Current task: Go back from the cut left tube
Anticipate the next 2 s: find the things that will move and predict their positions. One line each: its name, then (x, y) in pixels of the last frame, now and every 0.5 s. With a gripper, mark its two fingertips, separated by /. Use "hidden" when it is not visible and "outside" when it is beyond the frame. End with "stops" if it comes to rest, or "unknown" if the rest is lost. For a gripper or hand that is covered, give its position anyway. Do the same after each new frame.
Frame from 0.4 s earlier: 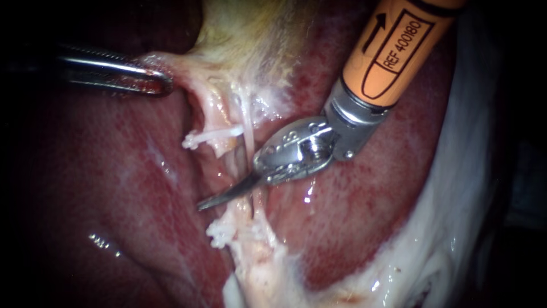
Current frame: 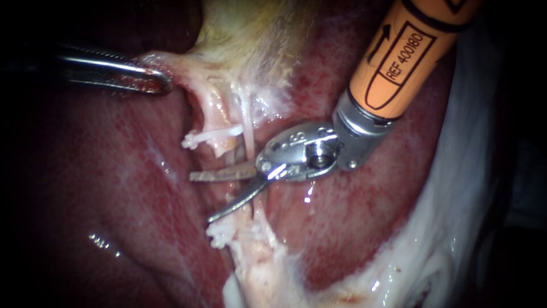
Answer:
gallbladder with clipped duct: (238, 56) (238, 56) (238, 56) (247, 62) (252, 66)
left gripper (forceps): (170, 80)/(166, 90) (170, 80)/(166, 90) (169, 80)/(165, 89) (186, 100)/(182, 109) (197, 112)/(191, 121)
right gripper (scissors): (190, 177)/(208, 221) (237, 181)/(254, 226) (332, 156)/(339, 210) (338, 153)/(343, 207) (341, 151)/(345, 205)

